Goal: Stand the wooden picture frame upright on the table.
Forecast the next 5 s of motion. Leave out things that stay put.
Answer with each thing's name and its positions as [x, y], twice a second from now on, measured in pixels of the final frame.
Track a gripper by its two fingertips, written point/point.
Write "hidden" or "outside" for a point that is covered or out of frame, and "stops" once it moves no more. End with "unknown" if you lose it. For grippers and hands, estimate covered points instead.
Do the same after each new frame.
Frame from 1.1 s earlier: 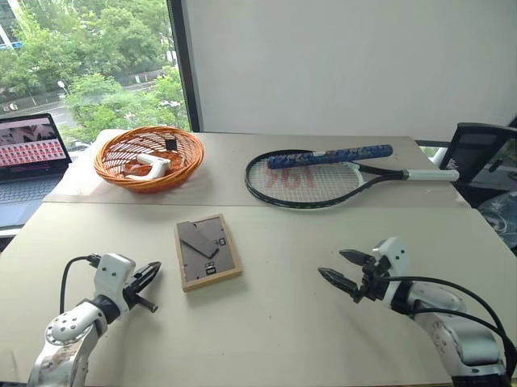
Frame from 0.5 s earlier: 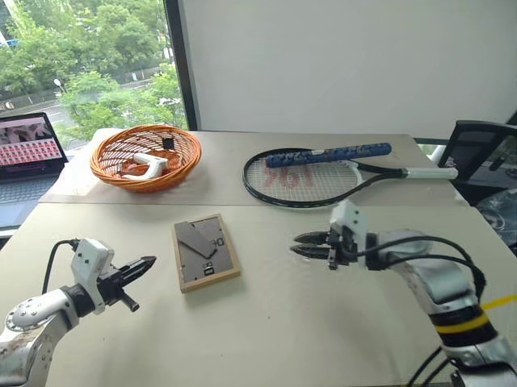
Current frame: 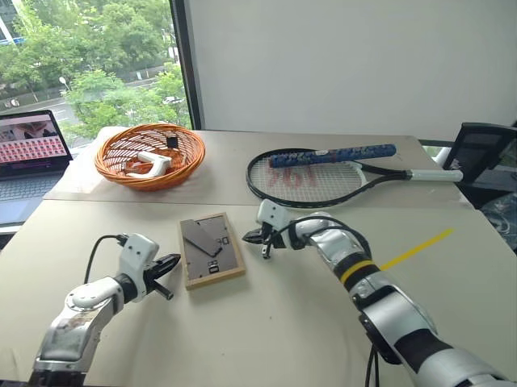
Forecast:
wooden picture frame: [208, 252] [223, 257] [247, 278] [244, 281] [244, 281] [244, 281] [247, 280] [251, 275] [249, 264] [249, 242] [261, 242]
left gripper: [181, 257]/[179, 255] [196, 261]/[194, 258] [218, 284]/[216, 280] [207, 276]/[206, 273] [179, 266]/[176, 264] [207, 283]/[201, 283] [240, 298]/[229, 300] [254, 295]/[243, 299] [246, 284]/[239, 290] [245, 264]/[240, 267] [254, 262]/[249, 264]
right gripper: [242, 239]/[244, 236] [251, 258]/[252, 255] [273, 274]/[274, 271] [279, 280]/[280, 277] [302, 275]/[304, 272] [294, 282]/[295, 279] [284, 286]/[285, 284] [280, 284]/[281, 281] [282, 274]/[283, 268] [279, 237]/[285, 218] [257, 252]/[271, 221]

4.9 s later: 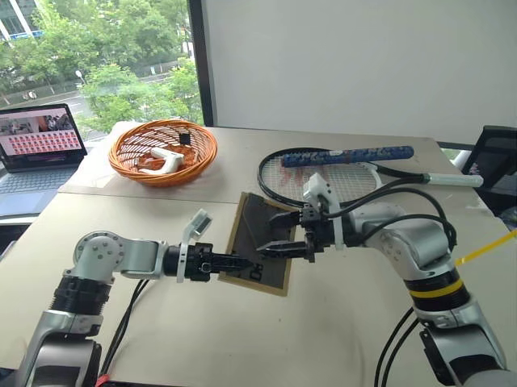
wooden picture frame: [260, 244] [267, 235] [253, 218] [255, 214] [258, 215] [254, 223] [263, 189] [255, 213] [253, 219] stops
left gripper: [254, 264]/[248, 266] [257, 254]/[251, 257] [247, 238]/[242, 241] [249, 233]/[244, 237] [251, 235]/[246, 239] [240, 238]/[231, 241] [183, 237]/[165, 223] [183, 240]/[161, 226] [189, 241]/[167, 227] [190, 245]/[168, 229] [182, 257]/[158, 239]
right gripper: [256, 250]/[268, 222] [262, 261]/[280, 219] [315, 226]/[319, 209] [314, 183]/[307, 215] [286, 185]/[284, 210] [279, 198]/[280, 211] [274, 220]/[279, 207] [265, 239]/[270, 235] [263, 254]/[269, 248] [280, 268]/[288, 255] [314, 277]/[326, 252]

